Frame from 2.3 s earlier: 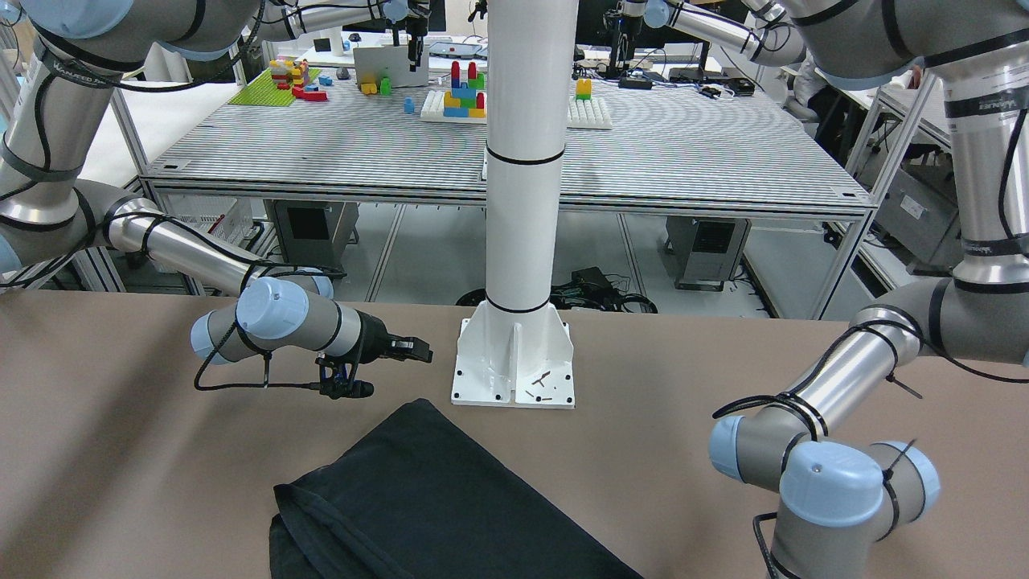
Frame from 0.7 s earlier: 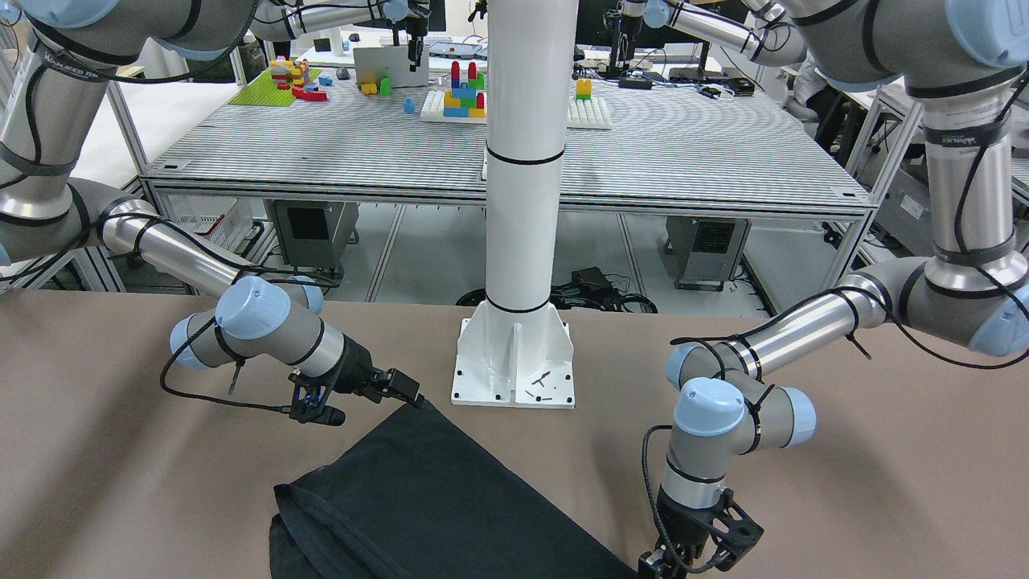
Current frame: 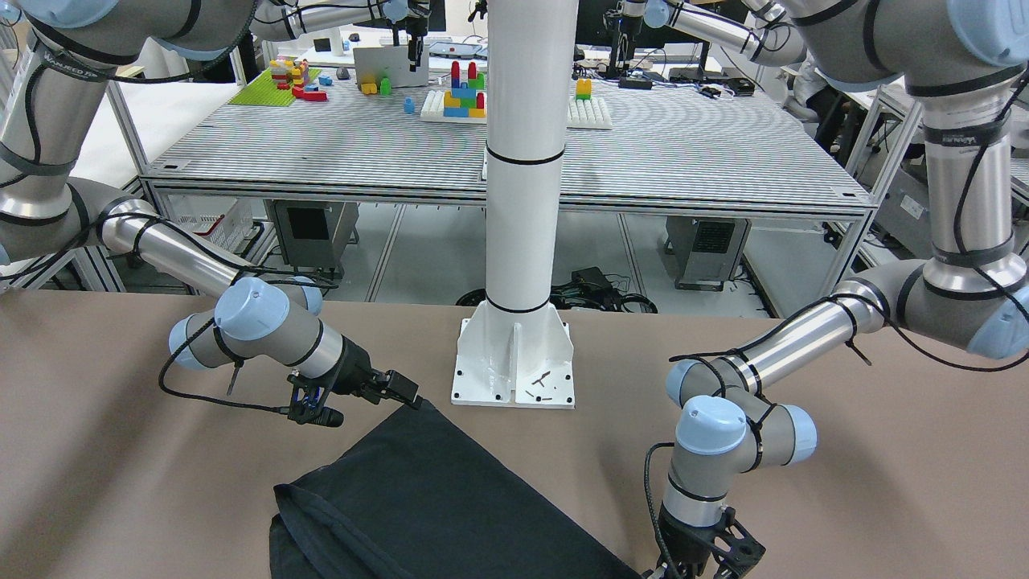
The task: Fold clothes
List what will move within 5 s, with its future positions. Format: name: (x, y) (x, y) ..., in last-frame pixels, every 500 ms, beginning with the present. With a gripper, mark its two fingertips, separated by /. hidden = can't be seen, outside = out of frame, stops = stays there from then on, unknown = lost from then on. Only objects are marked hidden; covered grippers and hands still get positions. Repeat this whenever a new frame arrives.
black shirt: (428, 513) (442, 516) (457, 518) (471, 521) (475, 525) (475, 530) stops
left gripper: (418, 407)/(423, 399) (412, 416)/(417, 408) (407, 426)/(411, 418) (401, 435)/(406, 427) (392, 452)/(398, 444) (375, 477)/(382, 468) (350, 508)/(358, 498) (379, 499)/(394, 492) (409, 490)/(429, 486) (438, 482)/(465, 480) (435, 484)/(456, 482)

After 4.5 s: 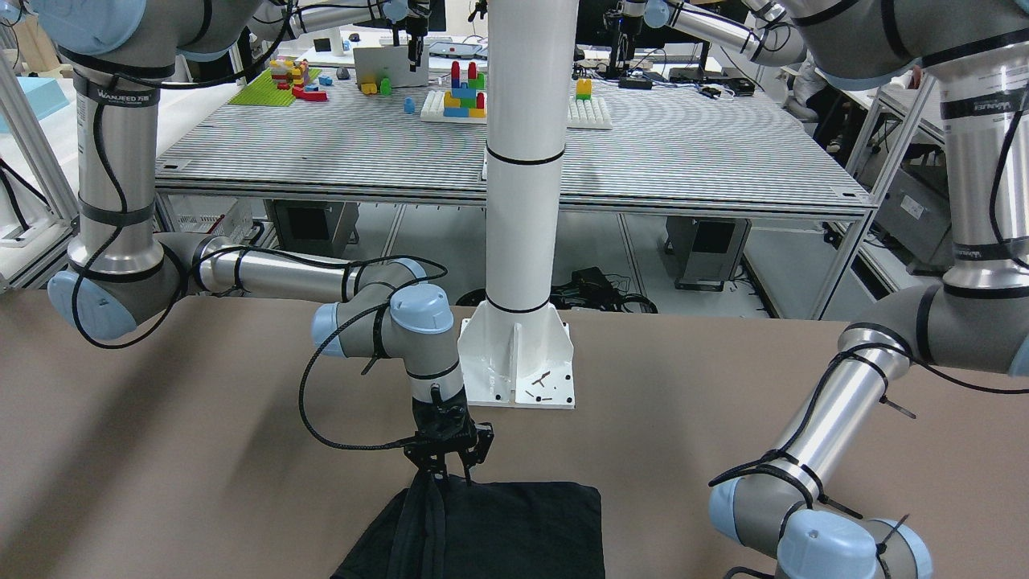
black shirt: (481, 534) (481, 534) (481, 534) (481, 534) (481, 534) (478, 531) (471, 523) (464, 516) stops
left gripper: (441, 481)/(468, 479) (434, 484)/(455, 482) (428, 487)/(443, 484) (422, 490)/(431, 487) (422, 489)/(430, 486) (414, 483)/(429, 481) (396, 473)/(425, 470) (377, 463)/(421, 459) (364, 463)/(417, 459) (360, 481)/(415, 478) (356, 495)/(412, 493)

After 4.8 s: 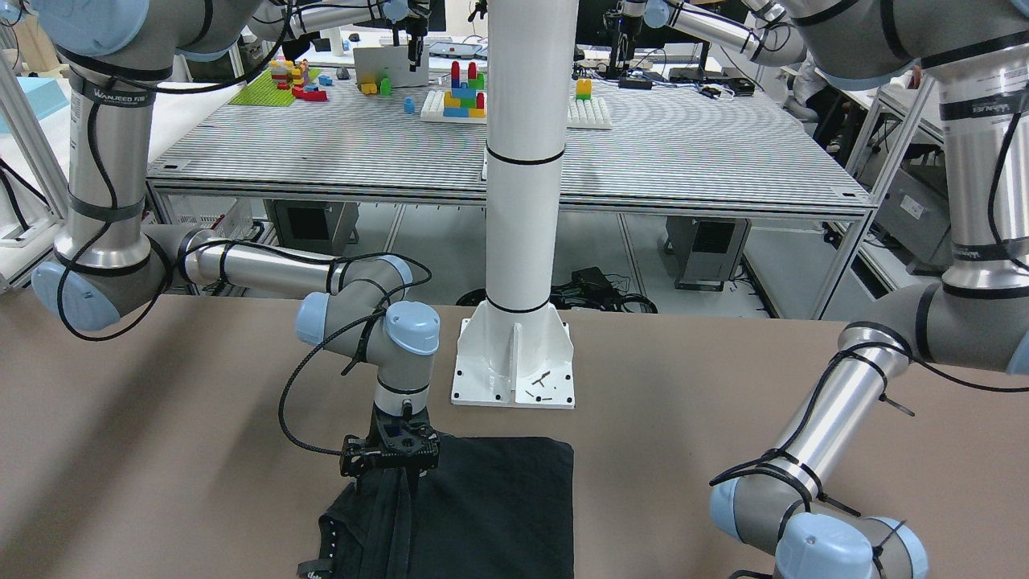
left gripper: (359, 491)/(413, 489) (354, 500)/(410, 498) (351, 511)/(408, 508) (353, 524)/(406, 521) (355, 538)/(404, 534) (357, 549)/(402, 544) (356, 550)/(400, 545) (356, 551)/(398, 546) (353, 551)/(395, 547) (338, 549)/(380, 545) (323, 547)/(364, 543)

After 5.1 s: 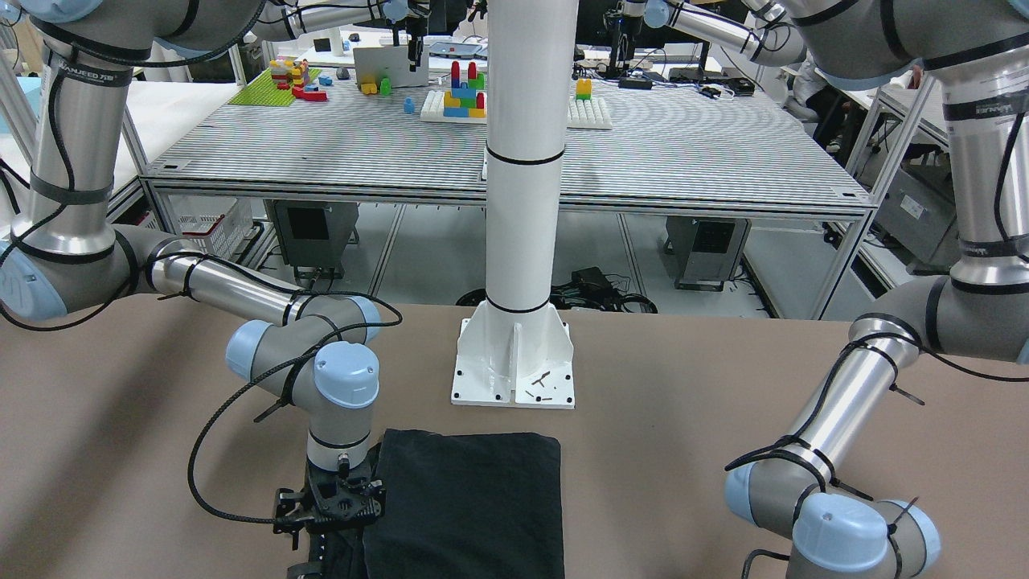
left gripper: (318, 547)/(360, 542) outside outside outside outside outside (416, 449)/(431, 445) (408, 448)/(420, 445) (400, 448)/(410, 444) (391, 447)/(400, 444) (396, 438)/(404, 435)

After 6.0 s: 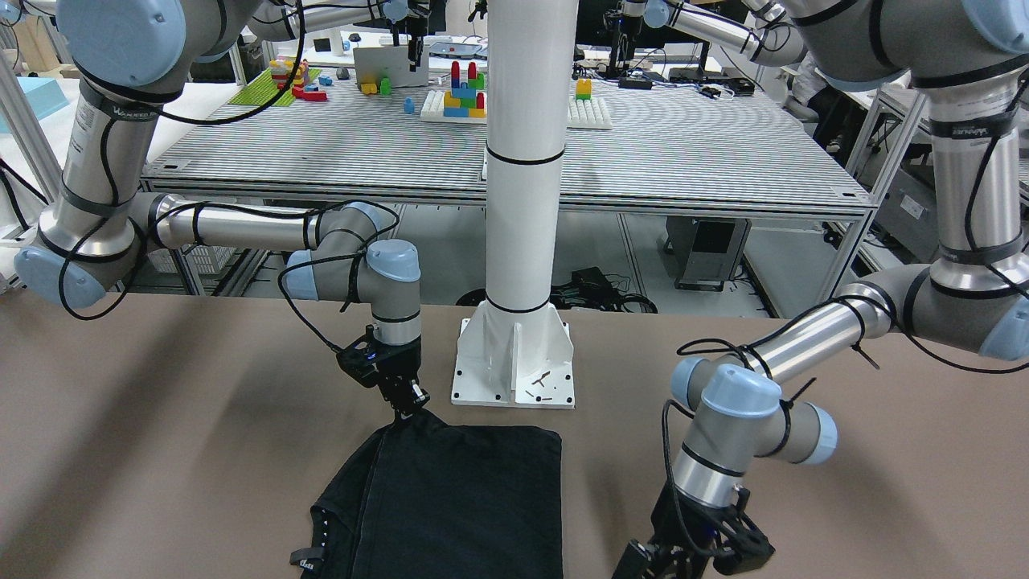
black shirt: (445, 503) (446, 503) (448, 503) (449, 503) (449, 499) (450, 496) (435, 510) (405, 541) (378, 569) stops
right gripper: outside outside outside (552, 439)/(569, 447) (554, 425)/(568, 431) (557, 411)/(567, 415) outside outside outside outside outside

